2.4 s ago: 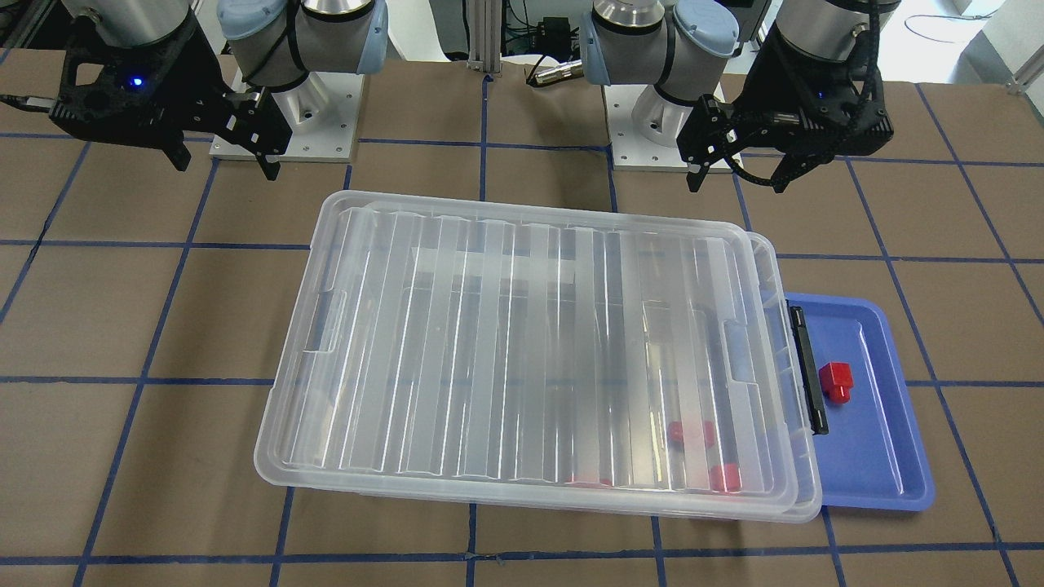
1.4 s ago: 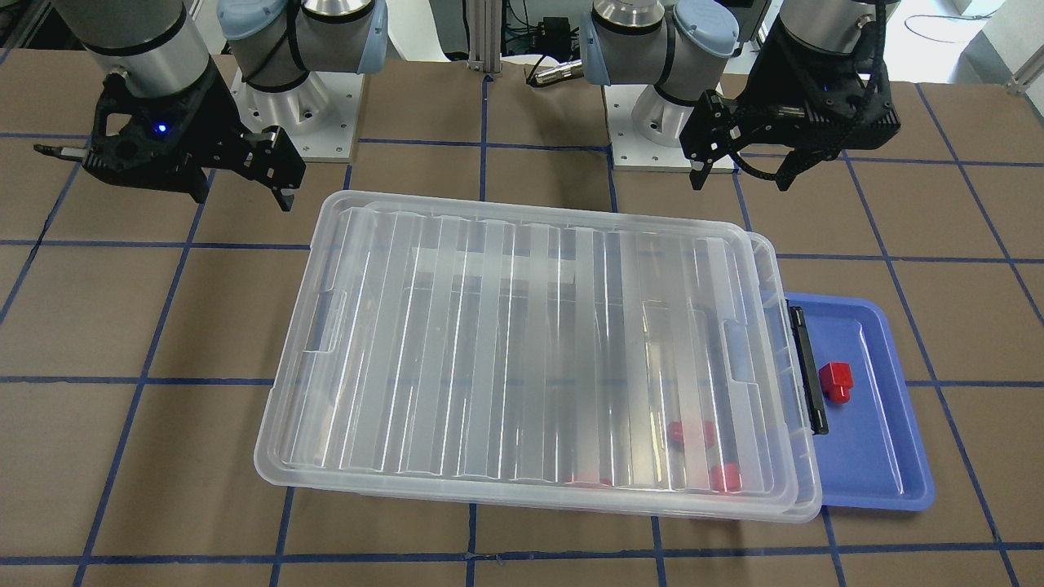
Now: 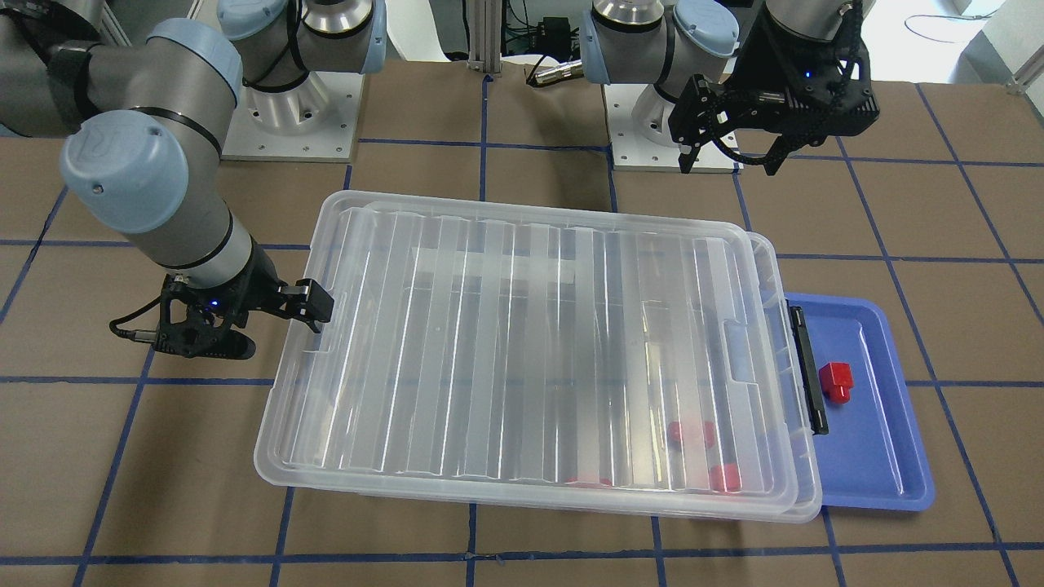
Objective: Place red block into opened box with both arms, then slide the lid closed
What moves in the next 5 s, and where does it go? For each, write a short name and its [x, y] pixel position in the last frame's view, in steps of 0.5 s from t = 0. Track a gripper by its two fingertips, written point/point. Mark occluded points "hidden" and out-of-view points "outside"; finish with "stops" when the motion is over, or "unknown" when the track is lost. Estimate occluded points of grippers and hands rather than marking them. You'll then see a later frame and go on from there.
clear plastic lid: [537, 349] [518, 347] [505, 347] [488, 346] [470, 344] [451, 342] [430, 341] [409, 339] [390, 338] [371, 336] [369, 336]
robot's left gripper: [762, 171]/[685, 169] [767, 173]/[689, 172] [783, 183]/[704, 184] [785, 186]/[705, 188] [784, 186]/[705, 187] [778, 187]/[699, 187] stops
robot's right gripper: [316, 324]/[247, 319] [305, 328]/[236, 322] [290, 329]/[220, 321] [270, 329]/[199, 318] [247, 328]/[175, 317] [237, 321]/[163, 311] [225, 317]/[149, 308] [197, 315]/[120, 311] [174, 313]/[96, 312] [158, 311]/[79, 311] [156, 286]/[73, 284]

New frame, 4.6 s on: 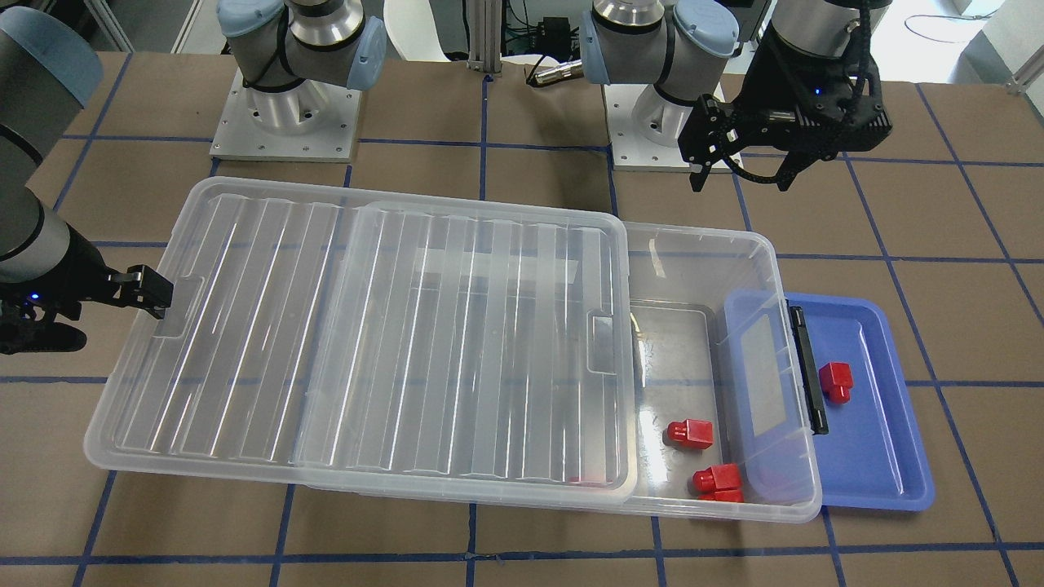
red block: [837, 382] [837, 382] [837, 382] [837, 382] [837, 382] [837, 382] [837, 382] [837, 384] [846, 382] [838, 372] [796, 354]
robot's left gripper: [775, 187]/[697, 187] [777, 187]/[699, 187] [855, 211]/[778, 206] [914, 275]/[849, 268] [911, 340]/[856, 334] [886, 364]/[835, 359] [863, 381]/[817, 376] [844, 378]/[802, 374] [843, 383]/[822, 381] [876, 368]/[857, 366] [872, 335]/[847, 332]
robot's right gripper: [158, 310]/[79, 310] [155, 279]/[72, 276] [140, 214]/[52, 207] [136, 192]/[46, 182] [163, 187]/[75, 177] [210, 189]/[125, 179] [217, 187]/[133, 177] [223, 188]/[142, 178] [223, 189]/[141, 180] [219, 178]/[136, 168] [218, 164]/[133, 154]

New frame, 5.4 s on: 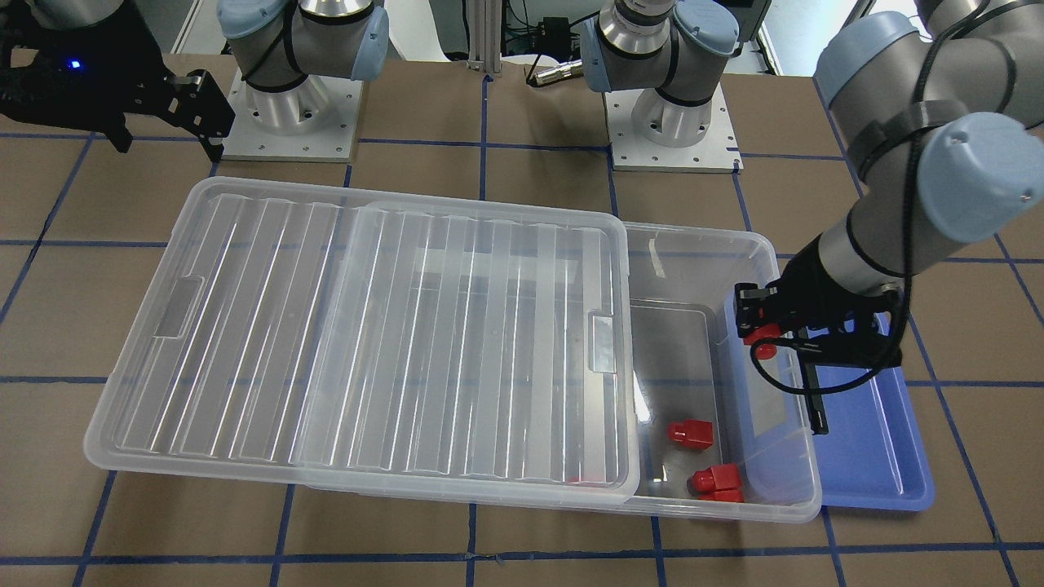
red block: [762, 339] [722, 347] [685, 354] [677, 352] [670, 350] stops
robot's left gripper: [769, 332]/[743, 330] [708, 346]/[684, 344] [688, 351]/[666, 350] [679, 346]/[658, 345] [678, 348]/[656, 347] [705, 344]/[653, 340] [734, 295]/[667, 291] [753, 233]/[673, 232] [764, 223]/[682, 221] [781, 218]/[700, 217] [784, 213]/[703, 212]
robot's right gripper: [216, 157]/[131, 147] [214, 153]/[128, 142] [214, 153]/[129, 142] [215, 153]/[130, 143] [214, 153]/[128, 142] [214, 152]/[128, 141] [207, 157]/[122, 145] [149, 206]/[72, 187] [114, 262]/[38, 243] [126, 281]/[53, 264] [140, 296]/[67, 281]

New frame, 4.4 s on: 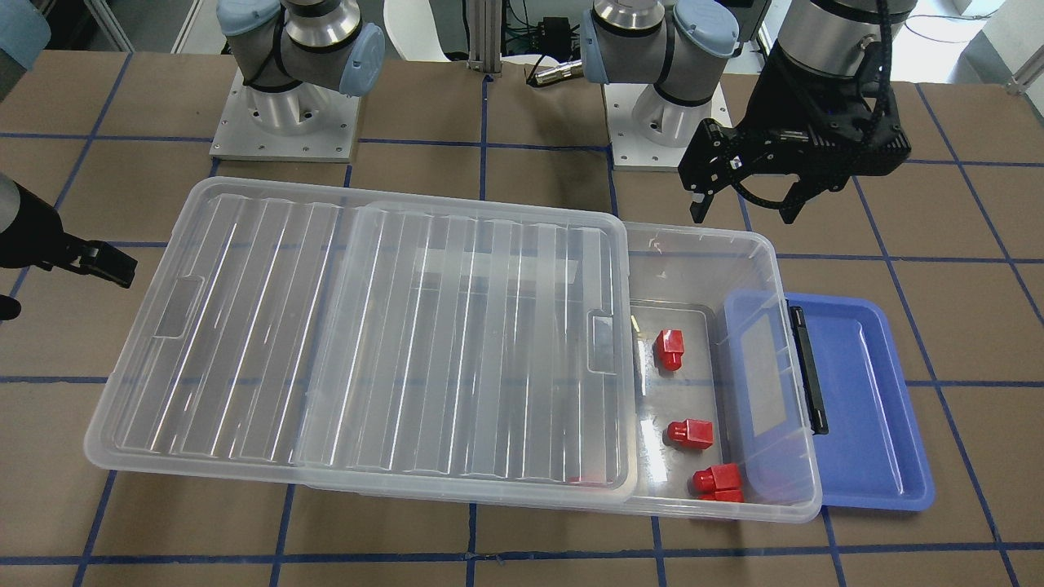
clear plastic lid: [369, 336] [383, 337] [398, 339] [437, 341] [483, 343] [520, 344] [535, 346] [540, 346] stops
robot's right gripper: [125, 278]/[52, 261] [135, 295]/[63, 279] [162, 300]/[89, 288] [209, 313]/[135, 307] [254, 315]/[180, 315] [282, 313]/[208, 315] [295, 312]/[222, 316] [293, 313]/[219, 317] [300, 313]/[226, 318] [295, 312]/[219, 317] [280, 257]/[198, 256]

